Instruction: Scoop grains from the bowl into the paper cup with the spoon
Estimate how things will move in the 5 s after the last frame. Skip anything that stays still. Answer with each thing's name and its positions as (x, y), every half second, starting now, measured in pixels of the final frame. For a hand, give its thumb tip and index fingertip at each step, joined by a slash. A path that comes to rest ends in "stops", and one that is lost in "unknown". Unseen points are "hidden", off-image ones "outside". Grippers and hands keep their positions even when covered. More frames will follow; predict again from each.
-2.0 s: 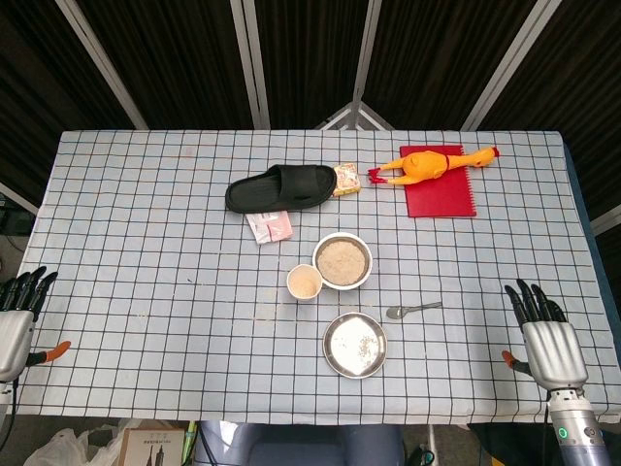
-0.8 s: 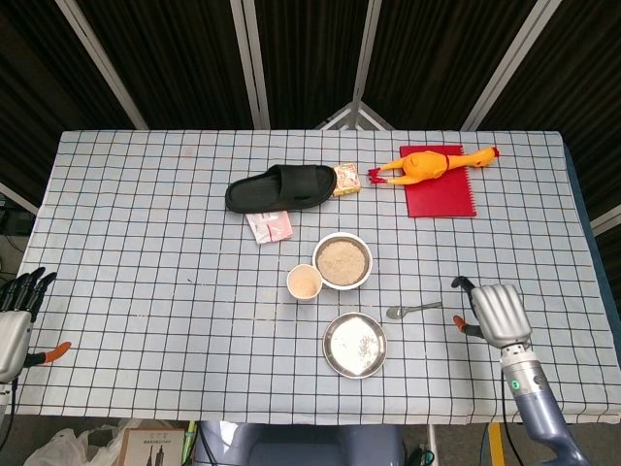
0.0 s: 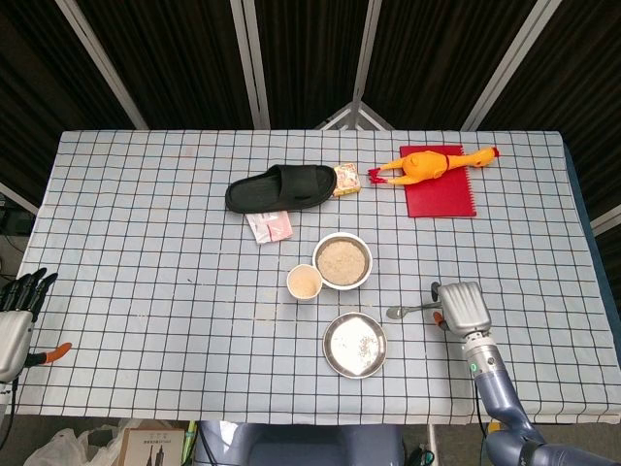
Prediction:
metal spoon: (411, 310) (411, 310) (411, 310) (411, 310) (410, 310) (410, 307) (423, 274) (397, 246) (373, 248) (363, 253) (360, 258)
right robot hand: (435, 314)/(435, 299) (428, 315)/(429, 302) (428, 312)/(427, 301) (426, 312)/(425, 302) (425, 311)/(424, 304) (426, 308)/(425, 302) (441, 277)/(441, 269) (413, 249)/(410, 241) (384, 251)/(380, 242) (372, 256)/(367, 247) (369, 261)/(362, 252)

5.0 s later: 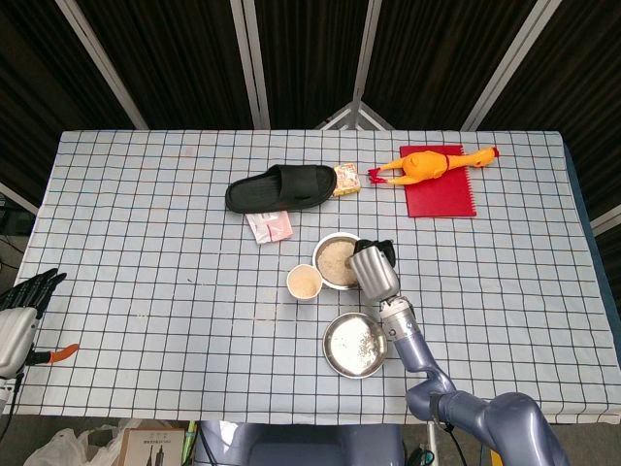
metal spoon: (360, 258) (362, 257) (356, 260) (354, 262) (356, 264) (356, 264) (357, 261) (354, 261) (345, 264) (332, 270) (319, 272)
right robot hand: (369, 261)/(362, 252) (371, 259)/(364, 250) (365, 263)/(357, 254) (365, 264)/(358, 256) (368, 266)/(363, 257) (370, 266)/(366, 258) (370, 263)/(367, 255) (368, 263)/(364, 254) (360, 265)/(356, 257) (345, 270)/(341, 261) (330, 272)/(324, 263)

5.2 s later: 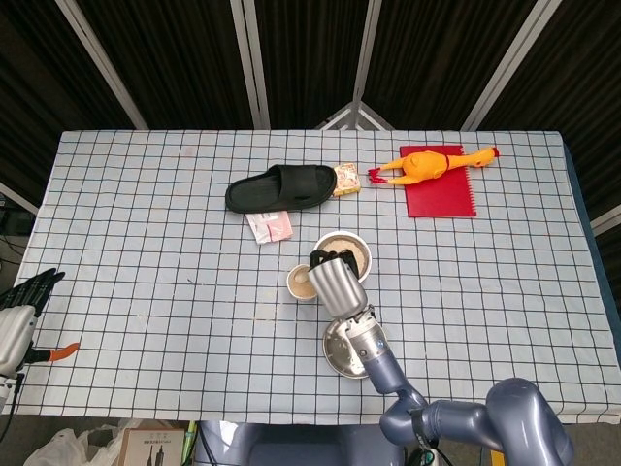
metal spoon: (314, 273) (315, 275) (317, 272) (323, 266) (327, 269) (325, 271) (326, 272) (325, 274) (325, 275) (341, 283) (352, 314)
right robot hand: (324, 273)/(317, 264) (325, 274)/(318, 266) (328, 271)/(320, 263) (333, 266)/(326, 258) (337, 269)/(330, 261) (336, 271)/(328, 263) (336, 272)/(328, 265) (335, 273)/(327, 266) (336, 273)/(329, 266) (356, 280)/(350, 272) (367, 309)/(361, 302)

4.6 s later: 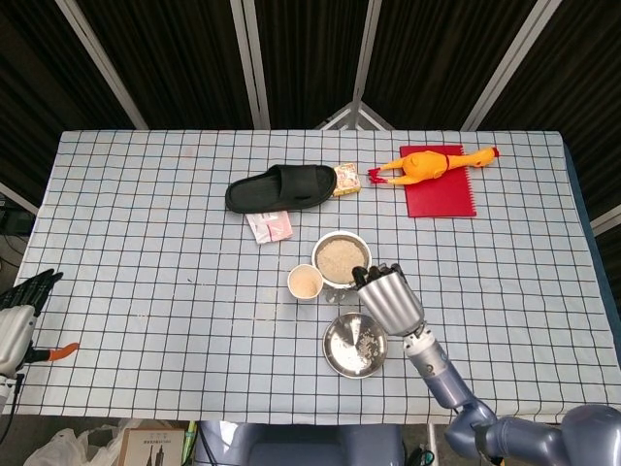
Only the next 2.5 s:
metal spoon: (348, 289) (353, 321) (356, 337) stops
left robot hand: (79, 345)/(62, 274) (76, 343)/(58, 272) (75, 342)/(57, 271) (75, 343)/(57, 272) (69, 340)/(51, 270) (63, 337)/(47, 267)
right robot hand: (364, 285)/(358, 278) (368, 315)/(362, 307) (369, 329)/(362, 321) (379, 323)/(373, 304) (442, 326)/(435, 282) (499, 334)/(488, 271)

